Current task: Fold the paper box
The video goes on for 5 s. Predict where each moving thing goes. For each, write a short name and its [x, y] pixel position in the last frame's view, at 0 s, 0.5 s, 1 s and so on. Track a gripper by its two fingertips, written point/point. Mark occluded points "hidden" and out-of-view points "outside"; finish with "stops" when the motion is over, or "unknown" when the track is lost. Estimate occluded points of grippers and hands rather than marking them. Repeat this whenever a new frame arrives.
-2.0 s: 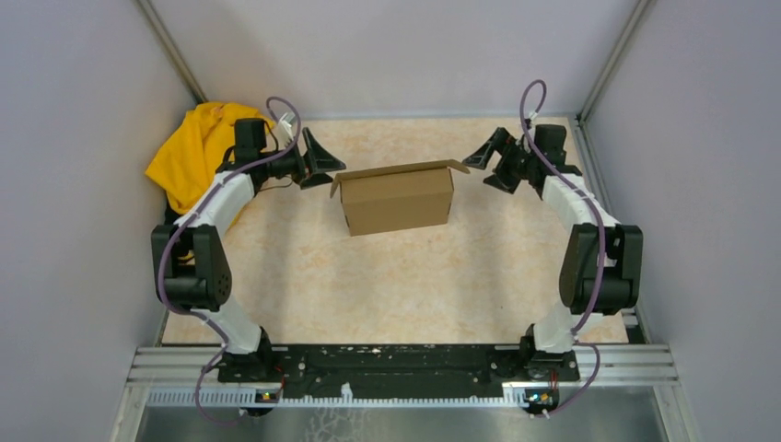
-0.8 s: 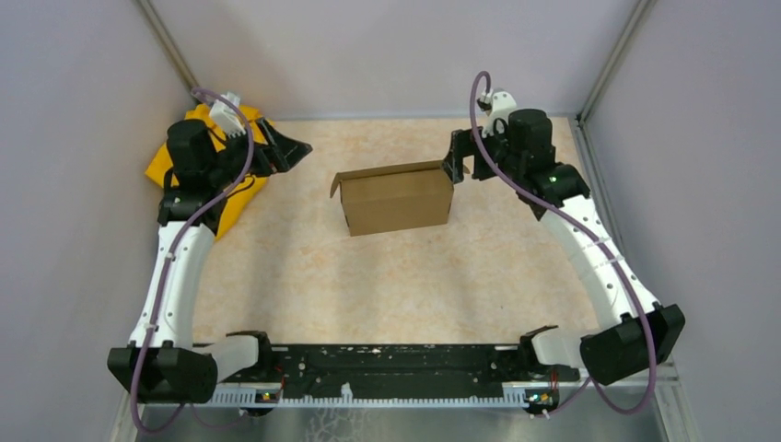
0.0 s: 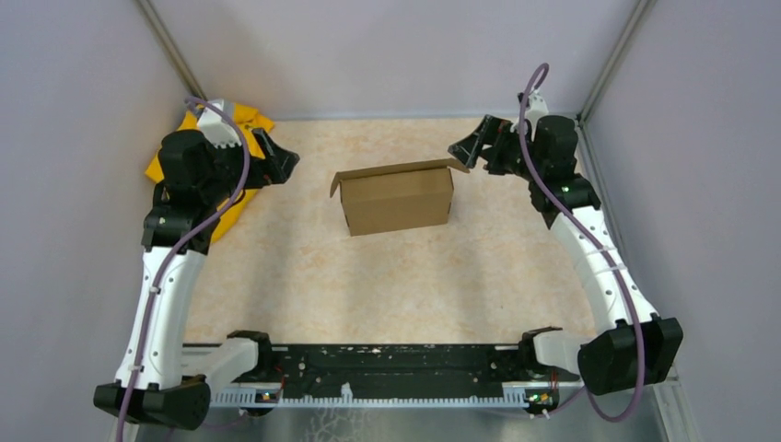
robot's left gripper: [264, 159]/[297, 156] [289, 157]/[325, 159] [303, 178]/[335, 183] [313, 183]/[343, 191] [327, 172]/[357, 184] [308, 171]/[339, 184] [312, 180]/[340, 191] [315, 181]/[342, 192] [321, 180]/[341, 187] [325, 182]/[339, 187] [329, 183]/[338, 187]
robot's right gripper: [451, 147]/[480, 151] [454, 161]/[481, 170] [450, 129]/[478, 132] [474, 160]/[490, 156] [470, 166]/[484, 161] [458, 162]/[470, 155] [454, 164]/[462, 159] stops

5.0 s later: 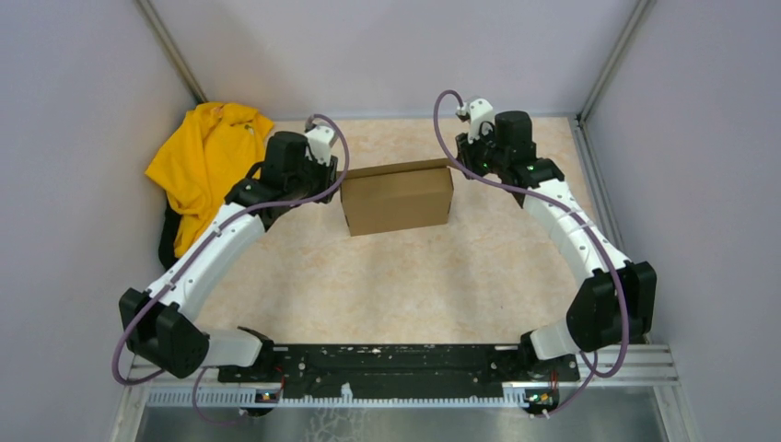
robot's left gripper: [329, 183]/[338, 187] [333, 183]/[336, 184] [335, 179]/[336, 180] [337, 179]/[338, 179] [338, 178]/[339, 178] [339, 178]/[340, 179] [339, 183]/[339, 183] [339, 185]/[340, 185] [341, 184]/[343, 185] [344, 181]/[346, 182] [346, 179]/[350, 180]
robot's right gripper: [456, 162]/[462, 158] [456, 163]/[459, 161] [453, 163]/[454, 162] [449, 161]/[449, 161] [449, 162]/[449, 162] [449, 162]/[450, 162] [449, 163]/[449, 162] [449, 166]/[450, 166] [449, 164]/[450, 163] [449, 167]/[455, 165] [447, 175]/[461, 169]

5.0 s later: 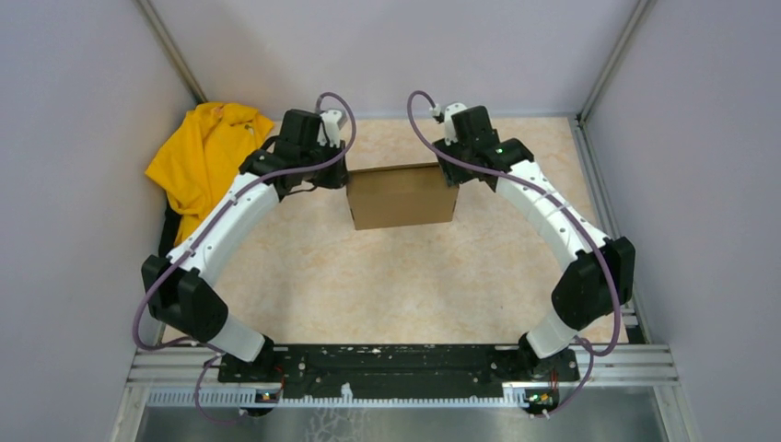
robot's right gripper: [447, 176]/[462, 169] [451, 170]/[468, 164] [455, 176]/[470, 171] [453, 172]/[468, 168] [457, 170]/[472, 166] [462, 166]/[480, 161] [463, 158]/[476, 154] [462, 161]/[471, 158] [462, 160]/[467, 159] [462, 152]/[464, 151] [461, 162]/[462, 161]

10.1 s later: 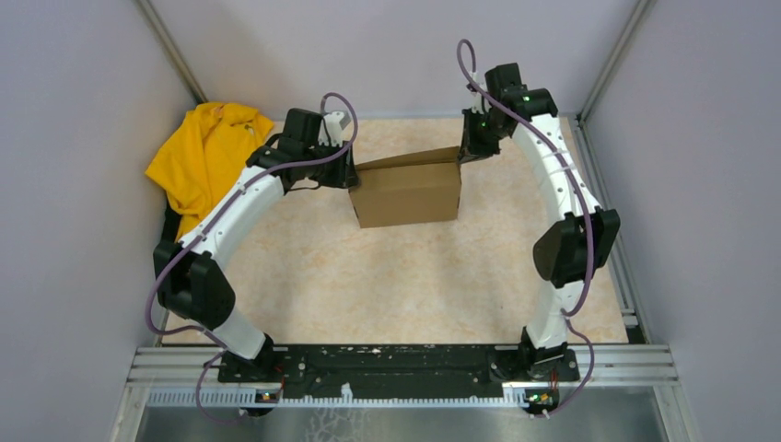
brown cardboard box: [408, 188] [406, 188] [406, 189] [406, 190] [404, 191] [399, 192] [397, 188] [396, 189] [395, 190] [394, 190] [388, 190]
robot's left gripper: [351, 181]/[361, 183] [351, 181]/[364, 183] [353, 181]/[367, 183] [352, 181]/[371, 184] [349, 181]/[371, 185] [337, 184]/[360, 188] [321, 188]/[342, 189] [359, 176]/[369, 178] [395, 191]/[403, 193] [400, 196]/[408, 198] [400, 199]/[408, 202]
robot's right gripper: [456, 162]/[457, 162] [456, 163]/[457, 163] [457, 167]/[458, 167] [457, 167]/[458, 167] [457, 169]/[458, 169] [452, 171]/[453, 171] [452, 171]/[452, 171] [452, 171]/[452, 171] [450, 172]/[451, 172] [449, 172]/[449, 172] [443, 173]/[444, 173]

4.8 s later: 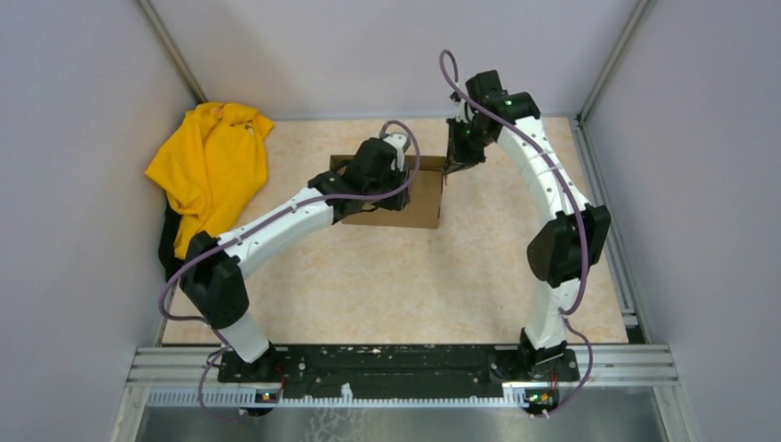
robot's left gripper: [400, 197]/[408, 199] [400, 202]/[408, 204] [390, 186]/[401, 189] [385, 189]/[396, 192] [378, 172]/[390, 176] [381, 163]/[394, 167] [375, 174]/[387, 177] [367, 164]/[381, 168] [366, 175]/[379, 178] [371, 175]/[383, 177] [376, 174]/[389, 176]
robot's right gripper: [444, 172]/[444, 172] [444, 171]/[445, 171] [450, 167]/[451, 167] [453, 159]/[453, 159] [452, 152]/[452, 152] stops

